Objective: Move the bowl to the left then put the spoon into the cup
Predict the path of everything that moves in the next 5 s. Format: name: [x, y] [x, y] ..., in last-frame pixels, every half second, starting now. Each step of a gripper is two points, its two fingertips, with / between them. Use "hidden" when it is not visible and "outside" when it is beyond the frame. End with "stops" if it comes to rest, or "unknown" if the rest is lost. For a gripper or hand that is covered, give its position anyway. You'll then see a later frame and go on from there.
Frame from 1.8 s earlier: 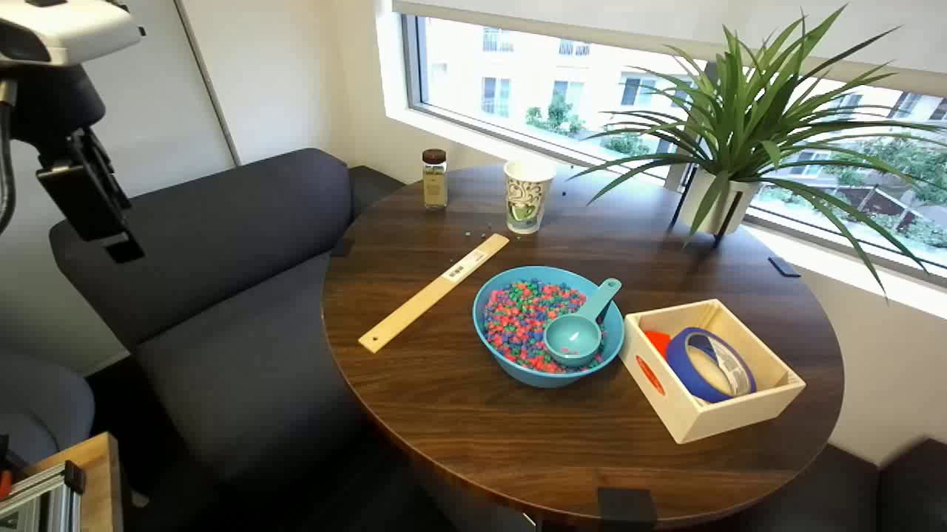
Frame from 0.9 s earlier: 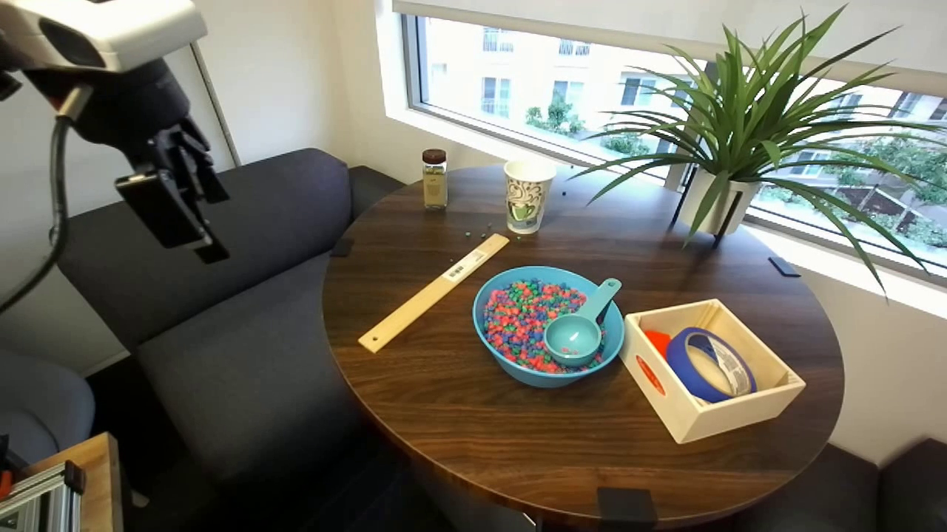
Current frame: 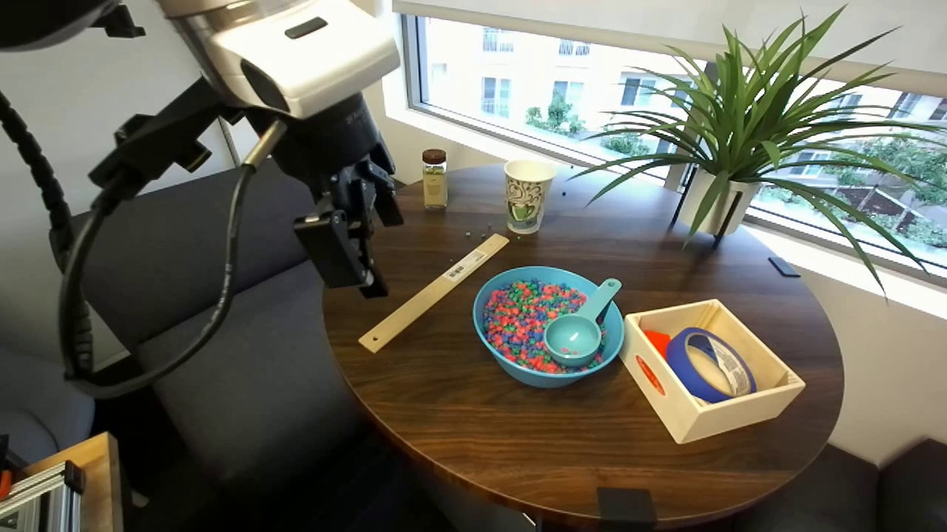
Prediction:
blue bowl of colorful beads: [547, 325] [547, 325] [547, 325] [547, 325] [539, 318] [488, 282] [446, 250] [460, 258] [460, 257] [459, 251] [466, 247]
teal measuring spoon: [580, 327] [580, 327] [580, 327] [580, 327] [569, 319] [513, 274] [468, 235] [484, 242] [486, 240] [484, 233] [487, 228]
flat wooden stick: [434, 293] [434, 293] [434, 293] [434, 293] [434, 293] [418, 279] [402, 266] stops
gripper: [381, 291]/[393, 226] [427, 400]/[466, 326] [456, 372]/[509, 317] [463, 361]/[501, 330] [479, 347]/[489, 337] [433, 290]/[436, 287] [401, 261]/[404, 258] [437, 280]/[438, 277] [453, 286]/[453, 282] [462, 278]/[462, 275] [492, 268]/[491, 244]

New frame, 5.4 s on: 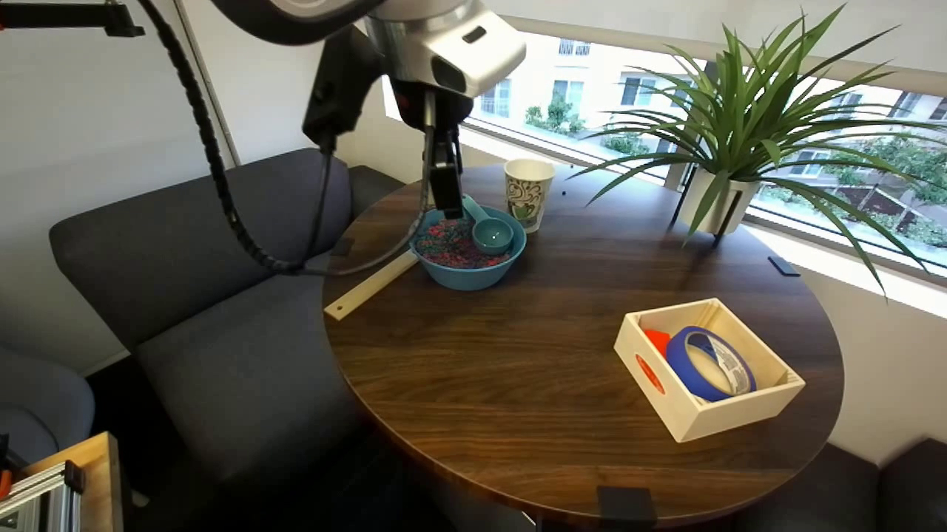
teal measuring spoon: [487, 228] [487, 228] [487, 228] [487, 228] [487, 228] [487, 228] [487, 228] [487, 228] [489, 228] [491, 223] [492, 202]
gripper: [458, 218]/[454, 175] [398, 195]/[400, 153] [402, 195]/[410, 155] [402, 194]/[410, 155] [406, 206]/[426, 168] [417, 206]/[443, 169] [433, 229]/[474, 200] [455, 220]/[482, 207] [470, 219]/[502, 206] [481, 221]/[503, 213] [491, 217]/[495, 215]

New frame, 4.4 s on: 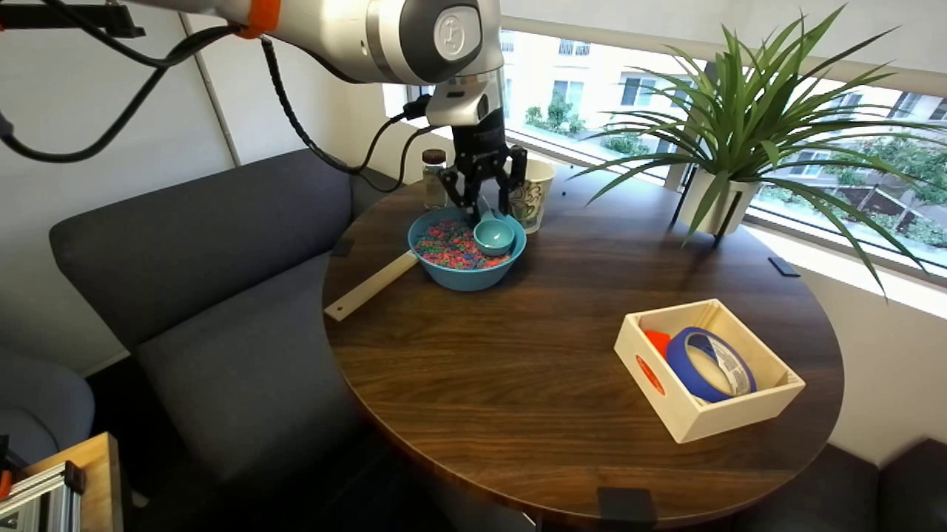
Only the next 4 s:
teal measuring spoon: [491, 228] [492, 206] [492, 185] [494, 166] [503, 153] [511, 139] [520, 138] [517, 167] [534, 194]
gripper: [478, 223]/[504, 213] [490, 218]/[494, 217] [493, 197]/[497, 196] [478, 148]/[482, 146] [478, 115]/[482, 113] [501, 101]/[505, 99] [506, 120]/[510, 117] [509, 130]/[523, 120] [505, 117]/[542, 90]

